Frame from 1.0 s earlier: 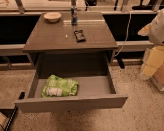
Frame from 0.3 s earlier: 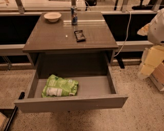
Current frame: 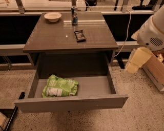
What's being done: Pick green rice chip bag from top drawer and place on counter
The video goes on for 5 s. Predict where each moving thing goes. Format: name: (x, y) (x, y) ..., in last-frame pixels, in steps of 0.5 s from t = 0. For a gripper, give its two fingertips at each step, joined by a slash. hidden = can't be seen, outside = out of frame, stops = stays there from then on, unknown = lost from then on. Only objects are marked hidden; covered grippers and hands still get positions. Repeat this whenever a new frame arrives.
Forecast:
robot gripper with yellow fingers: (127, 73)/(132, 37) (116, 71)/(127, 44) (109, 70)/(119, 50) (97, 70)/(107, 52) (79, 71)/(88, 56) (67, 74)/(74, 63) (61, 79)/(68, 70) (59, 82)/(66, 74) (60, 86)/(66, 78) (61, 88)/(67, 80) (65, 85)/(69, 79)

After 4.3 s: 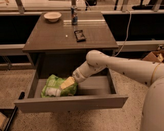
green rice chip bag: (59, 87) (60, 85) (62, 83) (67, 79) (83, 67) (96, 52) (99, 30) (88, 14) (74, 8) (60, 9) (51, 14)
robot gripper with yellow fingers: (60, 89)/(66, 81) (64, 86)/(68, 79) (68, 82)/(70, 78) (75, 78)/(76, 75) (90, 67)/(90, 63) (104, 52)/(105, 47) (106, 29)/(107, 25) (95, 11)/(96, 7) (82, 4)/(82, 0) (68, 5)/(68, 1) (58, 11)/(58, 7)

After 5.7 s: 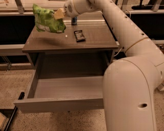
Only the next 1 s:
green rice chip bag: (48, 20) (51, 27) (54, 35)
robot gripper with yellow fingers: (54, 17)/(54, 13) (52, 18)/(53, 14) (49, 20)/(51, 15)

